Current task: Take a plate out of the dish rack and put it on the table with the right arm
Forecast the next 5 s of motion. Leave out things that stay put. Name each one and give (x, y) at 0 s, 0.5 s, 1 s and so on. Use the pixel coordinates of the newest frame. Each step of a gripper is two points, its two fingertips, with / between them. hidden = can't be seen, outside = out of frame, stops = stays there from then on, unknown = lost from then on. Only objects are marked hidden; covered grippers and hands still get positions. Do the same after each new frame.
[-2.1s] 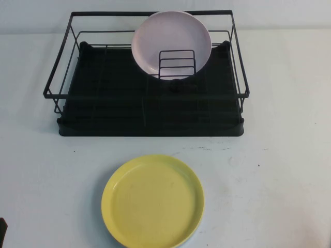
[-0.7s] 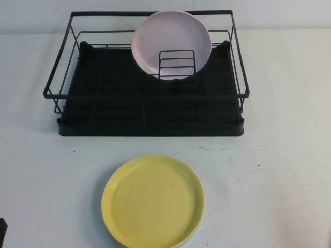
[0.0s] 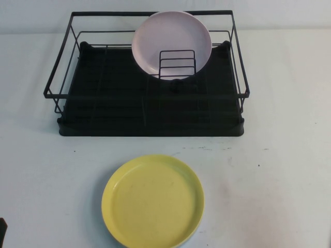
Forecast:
robot's right gripper: outside (321, 31)/(321, 31) outside (221, 17)/(221, 17) (219, 22)/(219, 22) (212, 21)/(214, 20) (204, 27)/(212, 16) (197, 33)/(205, 23) (200, 32)/(208, 23) (198, 36)/(205, 29) (201, 29)/(203, 28)

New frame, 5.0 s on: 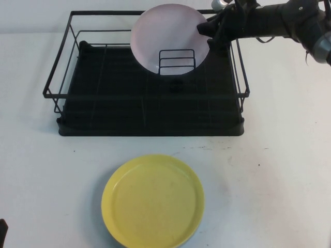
pink plate: (170, 39) (193, 21) (216, 4) (239, 21) (208, 147) (158, 191) (147, 191) (149, 197) (149, 201) stops
robot's right gripper: (201, 29)/(203, 28) outside outside outside (267, 151)/(270, 150) (196, 184)/(199, 184) (188, 186)/(191, 187) (185, 193)/(195, 194) (187, 192)/(209, 192) (246, 184)/(247, 184) outside

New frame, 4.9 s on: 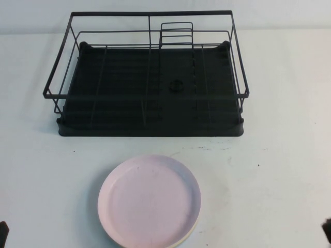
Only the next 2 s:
robot's right gripper: (329, 232)/(329, 232) outside outside outside outside

